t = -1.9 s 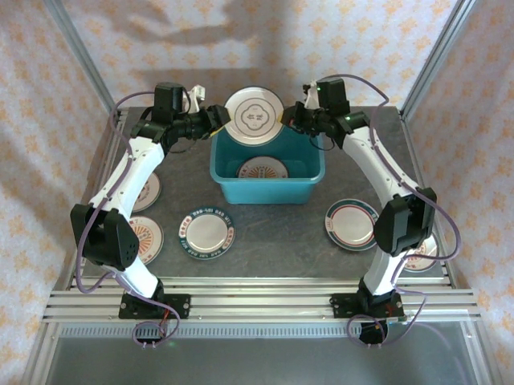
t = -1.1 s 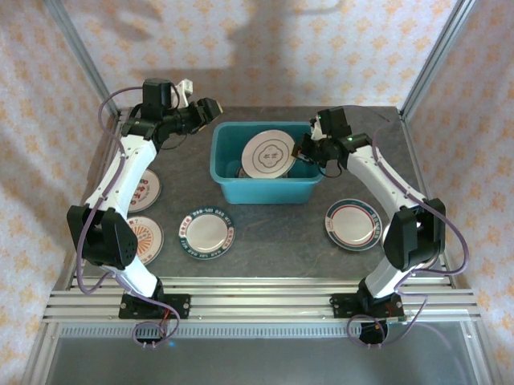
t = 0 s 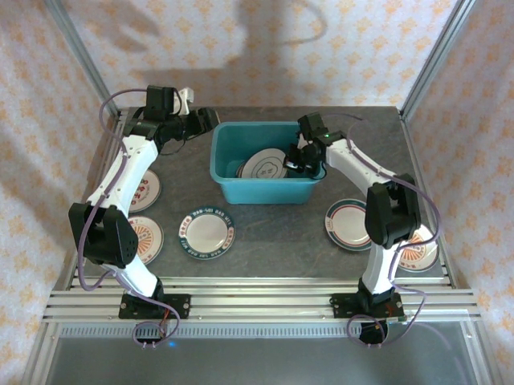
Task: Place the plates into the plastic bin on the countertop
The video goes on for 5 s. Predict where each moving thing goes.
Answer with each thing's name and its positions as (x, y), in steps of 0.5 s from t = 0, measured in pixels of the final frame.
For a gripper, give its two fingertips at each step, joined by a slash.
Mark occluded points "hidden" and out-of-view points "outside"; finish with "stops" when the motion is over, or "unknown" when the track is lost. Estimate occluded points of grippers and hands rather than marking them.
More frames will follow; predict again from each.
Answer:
robot's left gripper: (204, 126)/(217, 120) (204, 129)/(217, 123) (204, 129)/(217, 123) (203, 129)/(217, 123) (192, 137)/(206, 130) (167, 185)/(184, 177) (169, 222)/(187, 216) (176, 234)/(193, 228) (177, 234)/(191, 228) (178, 234)/(190, 229) (190, 233)/(197, 230)
robot's right gripper: (287, 167)/(287, 167) (287, 169)/(287, 169) (288, 170)/(288, 170) (287, 171)/(294, 173) (285, 163)/(298, 165) (289, 142)/(303, 143) (288, 140)/(303, 141) (288, 141)/(303, 142) (289, 143)/(304, 143) (291, 148)/(305, 149) (293, 149)/(307, 150)

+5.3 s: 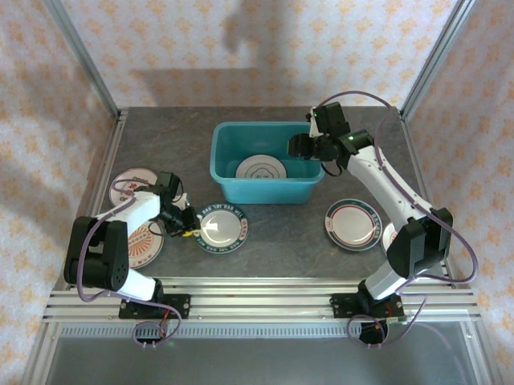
plate with green lettered rim: (220, 228) (217, 223) (203, 210) (188, 179) (183, 132) (213, 112) (244, 112) (250, 113) (249, 117) (252, 125) (254, 132)
robot's left gripper: (195, 232)/(198, 230) (195, 223)/(195, 223) (181, 213)/(182, 212) (163, 182)/(163, 182) (150, 136)/(150, 136) (190, 116)/(190, 116) (218, 116)/(218, 116) (225, 120)/(225, 120) (223, 123)/(224, 123) (224, 126)/(224, 125) (221, 132)/(229, 127)
robot's right gripper: (293, 148)/(307, 150) (293, 147)/(307, 148) (292, 143)/(306, 144) (292, 136)/(307, 138) (289, 128)/(303, 130) (277, 116)/(290, 118) (273, 116)/(283, 118) (275, 119)/(280, 120) (277, 121)/(278, 121) (279, 123)/(279, 123) (278, 131)/(278, 131)

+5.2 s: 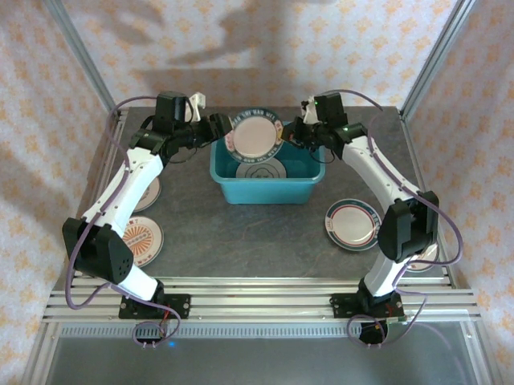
plate with green lettered rim: (255, 136) (263, 152) (266, 159) (265, 165) (266, 167) (267, 169) (263, 173) stops
robot's left gripper: (219, 133)/(231, 126) (216, 133)/(230, 127) (209, 133)/(224, 127) (207, 138)/(222, 132) (205, 143)/(220, 138) (205, 144)/(219, 138) (203, 145)/(218, 140) (184, 151)/(198, 142) (142, 184)/(155, 167) (122, 198)/(133, 179) (120, 201)/(131, 183)
robot's right gripper: (281, 136)/(281, 136) (289, 149)/(289, 149) (291, 156)/(291, 156) (289, 162)/(289, 162) (288, 165)/(288, 165) (289, 166)/(289, 166) (289, 165)/(295, 167) (283, 157)/(296, 159) (288, 144)/(302, 146) (289, 148)/(303, 148) (282, 133)/(296, 132)

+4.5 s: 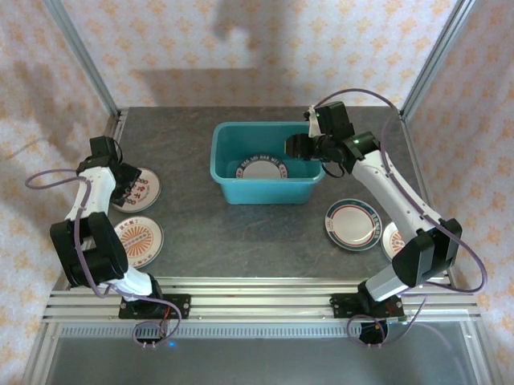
white plate with red characters: (135, 190) (135, 190) (135, 190) (135, 190) (135, 190) (135, 190) (135, 190) (146, 189) (162, 186) (171, 184) (172, 184)
robot's left gripper: (122, 198)/(133, 179) (119, 201)/(131, 183) (137, 188)/(154, 176) (147, 189)/(165, 184) (149, 191)/(164, 187) (155, 189)/(162, 188) (158, 188)/(160, 188) (168, 185)/(168, 185) (188, 181)/(188, 181) (196, 178)/(196, 178) (181, 177)/(195, 173)
robot's right gripper: (289, 148)/(303, 148) (282, 133)/(296, 132) (285, 147)/(299, 147) (287, 147)/(301, 148) (286, 147)/(300, 148) (286, 147)/(300, 149) (287, 149)/(301, 150) (288, 149)/(302, 150) (291, 147)/(305, 148) (295, 150)/(309, 151) (295, 150)/(308, 151)

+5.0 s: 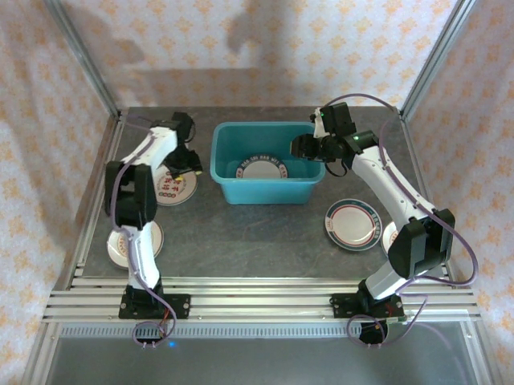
white plate with red characters: (172, 184) (172, 184) (173, 183) (174, 182) (173, 178) (171, 173) (171, 148) (177, 121) (207, 112) (236, 104) (249, 105)
robot's left gripper: (182, 178)/(195, 173) (148, 196)/(159, 184) (145, 197)/(156, 185) (150, 197)/(158, 187) (156, 192)/(158, 190) (154, 180)/(154, 180) (149, 159)/(149, 159) (154, 121)/(154, 121) (195, 106)/(195, 106) (218, 104)/(218, 104) (221, 108)/(221, 108)
robot's right gripper: (295, 150)/(308, 151) (294, 148)/(307, 150) (293, 145)/(307, 147) (292, 143)/(306, 145) (293, 143)/(307, 145) (294, 143)/(307, 145) (293, 143)/(306, 145) (285, 124)/(298, 127) (269, 109)/(280, 111) (267, 113)/(276, 116) (271, 117)/(272, 118)

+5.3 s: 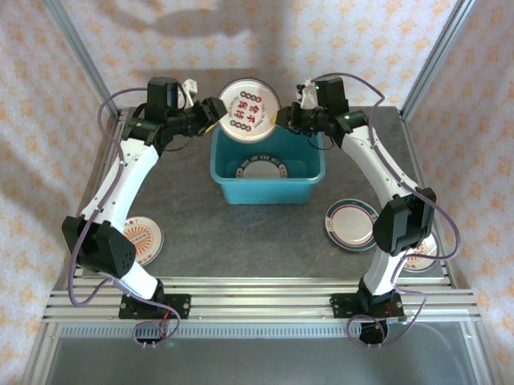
white plate with red characters: (249, 111) (263, 155) (264, 162) (265, 169) (264, 173) stops
plate with orange sunburst: (135, 242) (135, 242) (135, 242) (135, 242) (135, 242) (135, 242) (135, 242) (135, 242) (134, 242) (136, 234) (140, 222)
robot's left gripper: (216, 119)/(226, 110) (185, 116)/(197, 106) (174, 137)/(187, 126) (157, 168)/(171, 156) (148, 201)/(162, 187) (140, 218)/(156, 206) (143, 225)/(158, 216) (147, 225)/(159, 219) (145, 231)/(156, 225) (150, 228)/(150, 228) (157, 172)/(158, 171)
robot's right gripper: (274, 121)/(275, 122) (287, 155)/(287, 155) (289, 165)/(289, 165) (288, 171)/(288, 171) (287, 174)/(291, 175) (284, 169)/(297, 171) (284, 159)/(297, 161) (285, 162)/(298, 163) (283, 159)/(296, 161) (284, 161)/(297, 162) (277, 145)/(289, 146)

